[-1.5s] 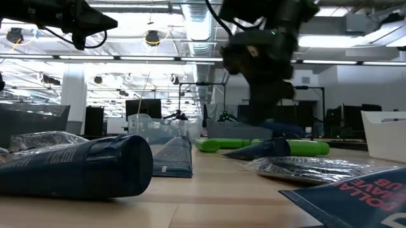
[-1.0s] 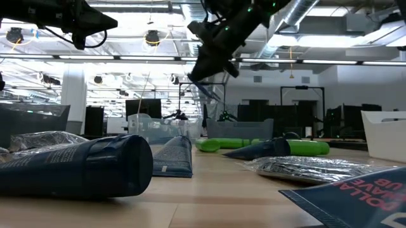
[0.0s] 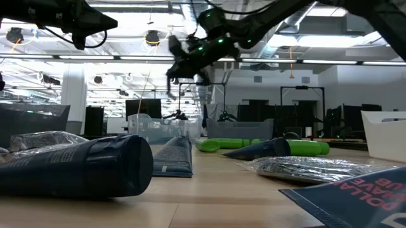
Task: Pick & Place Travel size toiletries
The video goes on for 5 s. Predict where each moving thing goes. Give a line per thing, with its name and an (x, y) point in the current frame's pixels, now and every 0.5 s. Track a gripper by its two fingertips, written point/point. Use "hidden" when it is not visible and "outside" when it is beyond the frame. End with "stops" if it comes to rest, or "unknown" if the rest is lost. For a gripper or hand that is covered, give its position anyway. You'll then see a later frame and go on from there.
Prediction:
green bottle: (303, 148) (303, 148) (303, 148) (303, 148) (303, 148) (303, 148) (303, 148) (303, 148) (302, 148) (288, 123) (300, 96)
robot's right gripper: (167, 76)/(168, 77) (157, 97)/(161, 99) (166, 57)/(175, 63) (234, 28)/(239, 33) (298, 67)/(298, 70) (323, 129)/(311, 129) (331, 144)/(316, 141) (331, 157)/(315, 152) (329, 160)/(318, 158) (322, 155)/(318, 154) (311, 89)/(311, 92)

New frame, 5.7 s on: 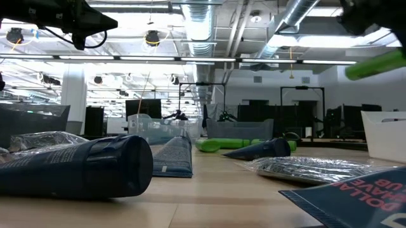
green bottle: (378, 66) (392, 88) (400, 109) hidden hidden hidden hidden hidden hidden hidden hidden
green bottle: (273, 146) (273, 146) (273, 146) (273, 146) (273, 146) (273, 146) (273, 146) (273, 146) (289, 127) (308, 103) (327, 79)
robot's right gripper: outside outside outside outside outside (301, 96)/(308, 99) (286, 140)/(289, 139) (293, 154)/(295, 152) (291, 155)/(292, 154) (291, 138)/(293, 137) (342, 83)/(344, 86)

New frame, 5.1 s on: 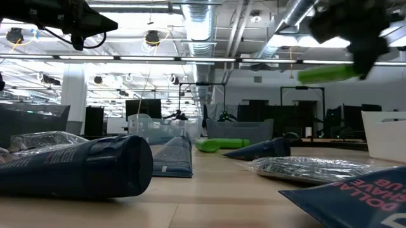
green bottle: (331, 74) (396, 72) (401, 93) (403, 111) hidden hidden hidden hidden hidden hidden hidden
robot's right gripper: (358, 75)/(361, 79) outside outside outside outside outside (279, 77)/(284, 83) (243, 114)/(243, 114) (244, 125)/(243, 124) (247, 131)/(246, 129) (246, 148)/(246, 145)

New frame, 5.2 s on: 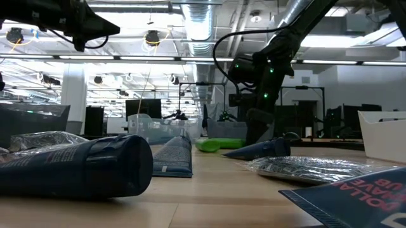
green bottle: (229, 144) (228, 144) (225, 127) hidden hidden hidden hidden hidden hidden hidden hidden
robot's right gripper: (246, 150)/(247, 147) (246, 149)/(246, 148) (242, 134)/(242, 133) (314, 84)/(314, 86) outside outside outside outside outside (287, 55)/(287, 64) (197, 106)/(211, 111)

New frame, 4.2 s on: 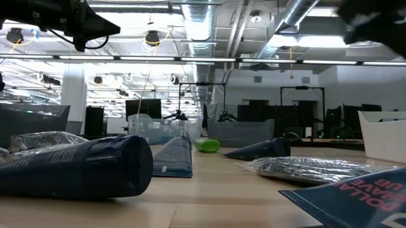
green bottle: (207, 146) (207, 146) (208, 146) (209, 146) (224, 118) (242, 82) (307, 66) (385, 67) (396, 90) (402, 103) hidden
robot's right gripper: outside (228, 69)/(239, 78) (191, 119)/(206, 121) (195, 147)/(210, 146) (196, 149)/(201, 149) (215, 93)/(219, 94) (275, 68)/(280, 68) (363, 77)/(372, 76) (388, 98)/(400, 96) (390, 107)/(405, 105) (378, 99)/(403, 94)

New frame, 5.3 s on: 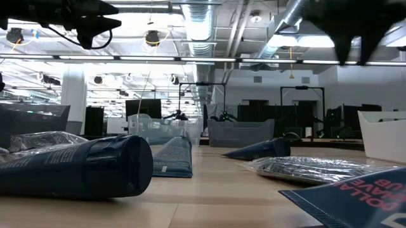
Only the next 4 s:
small navy tube: (260, 149) (260, 149) (260, 149) (260, 149) (259, 150) (251, 151) (243, 152) (238, 153) (238, 153)
robot's left gripper: (122, 23)/(119, 12) (114, 13)/outside stops
robot's right gripper: (343, 69)/(363, 68) (262, 69)/(278, 79) (246, 105)/(262, 111) (266, 124)/(282, 128) (263, 124)/(279, 128) (259, 133)/(276, 136) (267, 155)/(280, 154) (269, 134)/(264, 135) (270, 136)/(252, 135)

